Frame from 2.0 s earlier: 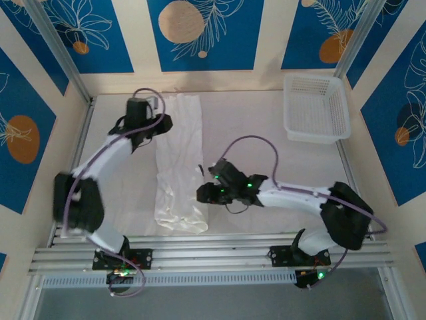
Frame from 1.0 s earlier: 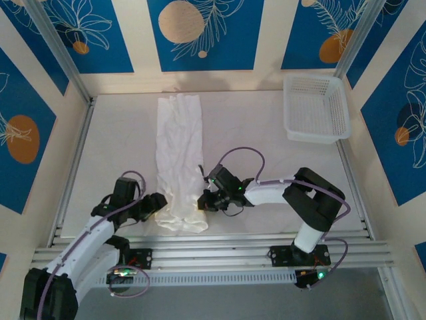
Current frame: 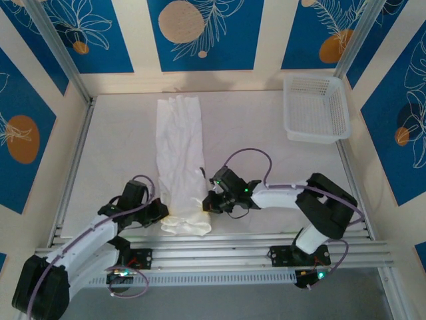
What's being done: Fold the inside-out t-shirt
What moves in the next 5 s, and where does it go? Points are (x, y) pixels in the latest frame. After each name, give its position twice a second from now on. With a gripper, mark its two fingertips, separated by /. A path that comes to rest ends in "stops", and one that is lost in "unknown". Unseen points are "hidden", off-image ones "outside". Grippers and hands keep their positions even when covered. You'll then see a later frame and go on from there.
white t-shirt with black print: (182, 167) (183, 155) (184, 142) (183, 138) (181, 136) (186, 150) (197, 178) (201, 189) (202, 188) (204, 184) (203, 181)
robot's left gripper: (169, 213)/(169, 213) (168, 210)/(168, 210) (159, 138)/(159, 138) (151, 123)/(162, 117) (148, 156)/(159, 150) (165, 175)/(165, 175) (160, 198)/(173, 194) (179, 180)/(179, 180) (192, 162)/(192, 162) (190, 150)/(197, 149) (186, 150)/(186, 150)
robot's right gripper: (203, 208)/(203, 208) (208, 208)/(208, 208) (198, 133)/(198, 133) (193, 112)/(206, 113) (200, 153)/(211, 155) (206, 164)/(206, 164) (219, 199)/(228, 199) (218, 182)/(218, 182) (229, 168)/(229, 168) (235, 151)/(241, 155) (222, 183)/(222, 183)

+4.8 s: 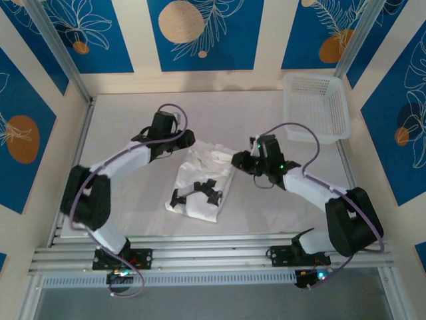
white t-shirt with black print: (203, 181) (203, 181) (203, 181) (203, 177) (203, 177) (203, 178) (202, 178) (203, 169) (203, 161) (181, 121) (189, 191)
robot's left gripper: (184, 141)/(192, 139) (190, 166)/(190, 166) (193, 157)/(197, 156) (189, 133)/(203, 133) (191, 141)/(204, 141) (194, 140)/(206, 138) (207, 142)/(207, 142) (200, 135)/(200, 135) (195, 123)/(195, 123) (174, 120)/(174, 120) (167, 180)/(167, 180)
robot's right gripper: (232, 160)/(236, 162) (225, 176)/(225, 176) (229, 153)/(230, 153) (237, 149)/(248, 154) (230, 147)/(239, 152) (232, 152)/(233, 152) (232, 152)/(233, 153) (232, 144)/(232, 145) (227, 122)/(228, 122) (214, 117)/(215, 117) (216, 183)/(217, 182)

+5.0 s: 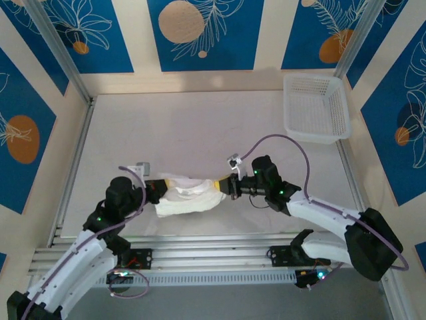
white t-shirt with black print: (190, 195) (198, 156) (196, 165) (185, 194) (181, 186) (174, 181) (166, 177) (165, 177) (164, 174) (158, 157) (139, 127)
robot's left gripper: (167, 180)/(167, 180) (168, 152)/(168, 152) (179, 144)/(179, 144) (170, 190)/(170, 190) (161, 172)/(161, 172) (158, 166)/(158, 166) (143, 174)/(147, 172) (140, 159)/(154, 153) (159, 180)/(171, 178) (155, 169)/(169, 166) (138, 136)/(152, 133)
robot's right gripper: (216, 182)/(217, 182) (215, 141)/(215, 141) (212, 142)/(212, 141) (207, 201)/(208, 201) (206, 170)/(206, 170) (202, 167)/(203, 167) (193, 166)/(199, 165) (173, 171)/(181, 169) (181, 167)/(189, 167) (220, 160)/(228, 162) (248, 150)/(256, 154)

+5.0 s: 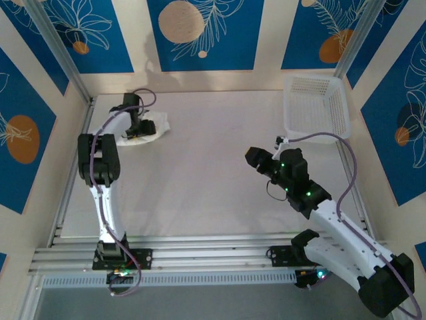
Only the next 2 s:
white t-shirt with black print: (139, 127) (124, 117) stops
robot's left gripper: (138, 136)/(151, 133) (120, 129)/(136, 125) (120, 139)/(143, 135) (124, 160)/(147, 159) (127, 154)/(150, 155)
robot's right gripper: (248, 150)/(256, 154) (259, 151)/(269, 157) (274, 156)/(294, 161) (272, 155)/(293, 157) (273, 149)/(294, 151)

